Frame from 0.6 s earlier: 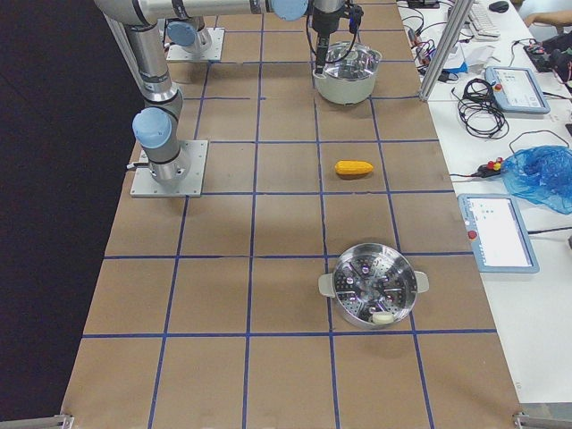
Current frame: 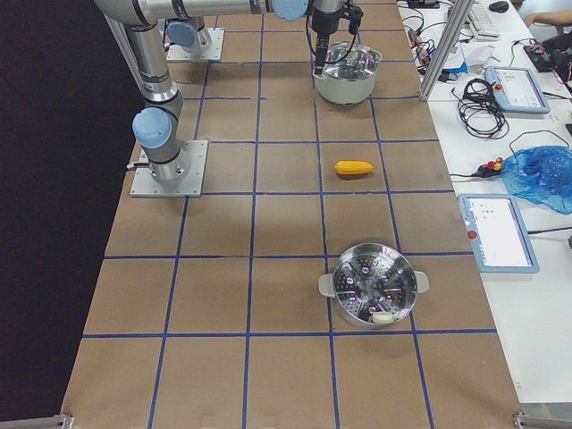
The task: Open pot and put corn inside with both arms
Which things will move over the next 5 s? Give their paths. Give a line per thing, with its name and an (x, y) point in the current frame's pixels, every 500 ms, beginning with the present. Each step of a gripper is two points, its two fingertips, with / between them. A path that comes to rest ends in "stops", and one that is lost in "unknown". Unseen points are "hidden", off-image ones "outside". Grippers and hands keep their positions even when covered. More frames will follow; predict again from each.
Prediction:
yellow corn cob: (354, 167) (354, 167) (354, 167) (354, 167) (354, 167) (354, 167) (355, 162) (356, 144) (358, 126) (357, 76) (352, 69)
glass pot lid: (349, 59) (349, 59) (349, 59) hidden hidden hidden (348, 56) (348, 45) (348, 34) hidden hidden
left gripper: (319, 74)/(319, 70) (321, 75)/(321, 70) (328, 84)/(328, 79) (348, 116)/(348, 109) (357, 141)/(357, 133) (357, 160)/(357, 152) (358, 169)/(357, 160) (359, 151)/(358, 143) (360, 133)/(359, 125) (359, 83)/(359, 76) (355, 76)/(355, 69)
right gripper: outside outside outside outside outside outside (353, 50)/(353, 45) (353, 39)/(353, 33) (352, 27)/(352, 21) outside outside

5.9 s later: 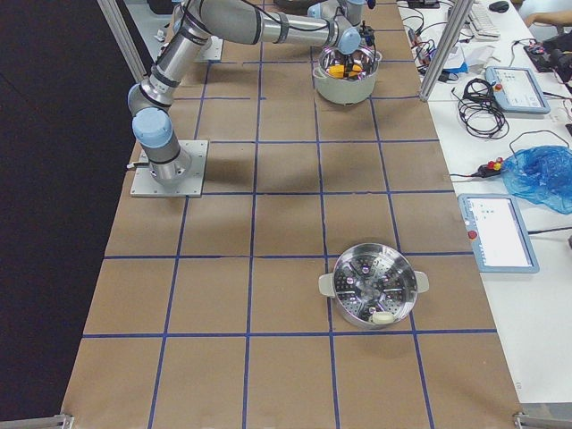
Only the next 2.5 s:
left gripper: (347, 77)/(347, 70) (344, 68)/(344, 61) (342, 60)/(342, 53) (328, 64)/(328, 58) (309, 72)/(309, 67) (309, 72)/(309, 67)

